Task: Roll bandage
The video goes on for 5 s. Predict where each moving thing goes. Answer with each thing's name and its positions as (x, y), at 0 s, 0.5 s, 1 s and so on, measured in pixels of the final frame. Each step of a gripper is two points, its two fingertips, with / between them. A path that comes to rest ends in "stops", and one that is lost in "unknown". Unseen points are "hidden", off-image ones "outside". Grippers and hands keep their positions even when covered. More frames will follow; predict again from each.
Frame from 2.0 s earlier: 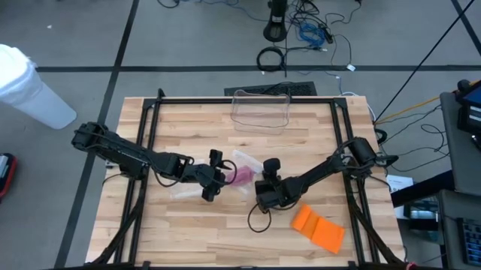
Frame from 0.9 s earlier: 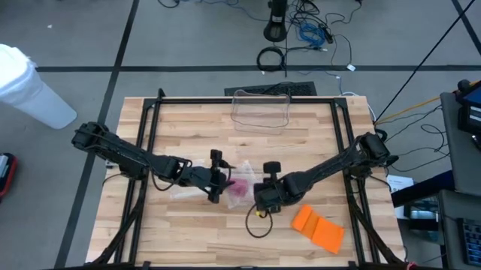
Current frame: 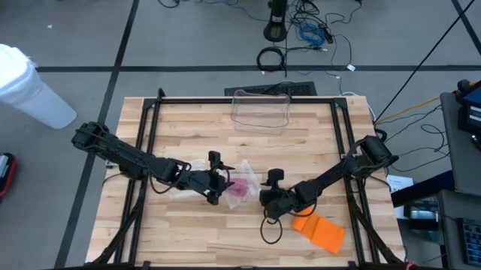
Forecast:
clear zip bag with pink bandage: (240, 184) (239, 184) (232, 186) (230, 187) (230, 188) (229, 189) (230, 188) (234, 190) (237, 191) stops
robot's left gripper: (235, 169)/(234, 182) (235, 169)/(234, 182) (235, 170)/(234, 184) (236, 179)/(233, 192) (235, 179)/(231, 192) (235, 170)/(233, 183) (235, 173)/(233, 186) (242, 185)/(238, 199) (245, 185)/(241, 199) (245, 178)/(242, 191) (244, 178)/(242, 192)
robot's right gripper: (260, 193)/(261, 184) (258, 189)/(258, 181) (252, 188)/(252, 187) (242, 186)/(242, 186) (249, 202)/(249, 199) (246, 204)/(245, 196) (247, 192)/(247, 192) (245, 190)/(245, 190) (247, 185)/(247, 185) (258, 204)/(258, 197) (254, 196)/(254, 190)

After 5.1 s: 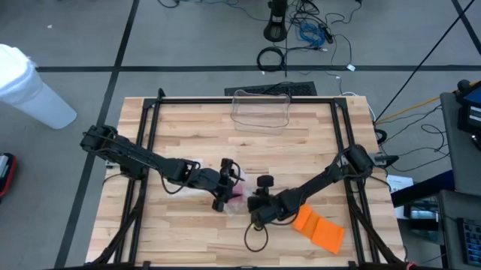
clear zip bag with pink bandage: (238, 193) (239, 194) (240, 196) (240, 197) (240, 198) (238, 199) (235, 201) stops
robot's right gripper: (253, 197)/(253, 193) (251, 194)/(251, 194) (247, 185)/(247, 185) (253, 206)/(253, 202) (255, 206)/(256, 196) (253, 196)/(253, 196) (243, 193)/(243, 193) (254, 197)/(254, 197) (254, 209)/(255, 202) (252, 204)/(253, 195) (250, 197)/(250, 197)

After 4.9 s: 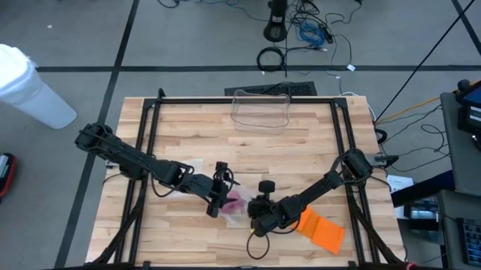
clear zip bag with pink bandage: (235, 205) (237, 202) (243, 206) (250, 209) (253, 211) (253, 211) (253, 211) (251, 211) (248, 211) stops
robot's left gripper: (240, 185)/(237, 199) (244, 189)/(240, 204) (248, 191)/(245, 205) (247, 187)/(244, 201) (247, 187)/(244, 201) (246, 191)/(242, 205) (247, 190)/(243, 204) (246, 190)/(243, 204) (246, 189)/(243, 203) stops
robot's right gripper: (251, 198)/(251, 197) (251, 193)/(251, 193) (252, 188)/(252, 188) (265, 189)/(265, 189) (276, 198)/(277, 197) (276, 207)/(276, 206) (268, 214)/(270, 210) (267, 215)/(268, 211) (264, 214)/(264, 214) (264, 215)/(265, 214) (271, 207)/(275, 201)

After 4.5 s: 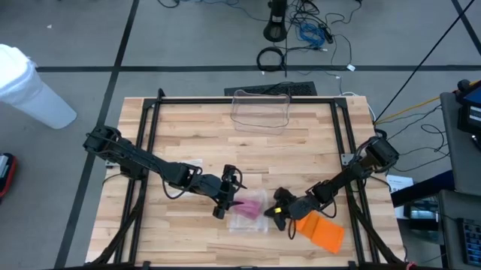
clear zip bag with pink bandage: (248, 211) (246, 212) (244, 212) (244, 212) (244, 210) (243, 210) (243, 209) (244, 204) (246, 201) stops
robot's right gripper: (264, 215)/(265, 214) (271, 207)/(275, 201) (262, 217)/(265, 211) (263, 211)/(263, 210) (260, 201)/(260, 201) (258, 206)/(260, 202) (257, 202)/(257, 202) (256, 177)/(256, 177) (259, 200)/(259, 199) (263, 208)/(264, 201) (269, 217)/(269, 208)

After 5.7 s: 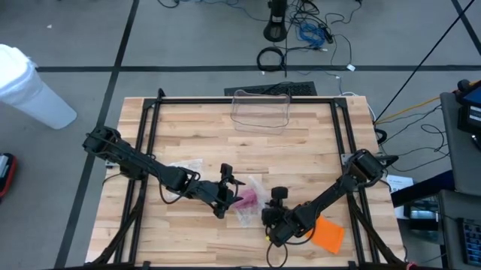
clear zip bag with pink bandage: (248, 201) (247, 199) (242, 199) (243, 199) (244, 200) (244, 200) (244, 199) (242, 202) (240, 209) stops
robot's left gripper: (245, 184)/(243, 198) (246, 193)/(241, 207) (246, 192)/(243, 206) (246, 186)/(243, 200) (245, 188)/(241, 202) (245, 188)/(241, 201) (245, 187)/(241, 200) (245, 187)/(242, 200) (246, 190)/(242, 204) (244, 190)/(240, 204) (233, 188)/(231, 202)
robot's right gripper: (265, 207)/(265, 202) (260, 202)/(260, 202) (253, 198)/(253, 198) (247, 193)/(247, 193) (261, 196)/(261, 196) (260, 205)/(262, 196) (261, 199)/(262, 193) (254, 197)/(254, 197) (251, 190)/(251, 190) (265, 193)/(265, 192) (262, 193)/(259, 186)

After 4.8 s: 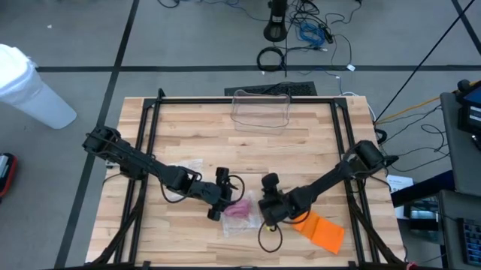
clear zip bag with pink bandage: (240, 212) (239, 212) (233, 212) (229, 218) (229, 216) (229, 216) (230, 216) (230, 216) (231, 213) (231, 209) (238, 197)
robot's left gripper: (238, 189)/(235, 202) (223, 190)/(221, 204) (225, 185)/(225, 198) (230, 184)/(230, 197) (230, 184)/(230, 197) (232, 184)/(231, 196) (228, 191)/(226, 204) (224, 194)/(222, 207) (226, 189)/(225, 201) (226, 185)/(225, 198) (224, 173)/(224, 185)
robot's right gripper: (263, 193)/(262, 188) (255, 201)/(252, 193) (251, 207)/(248, 198) (248, 212)/(246, 203) (249, 208)/(247, 200) (251, 206)/(248, 198) (250, 208)/(248, 200) (246, 211)/(243, 202) (244, 210)/(242, 204) (244, 205)/(244, 205) (247, 194)/(247, 194)

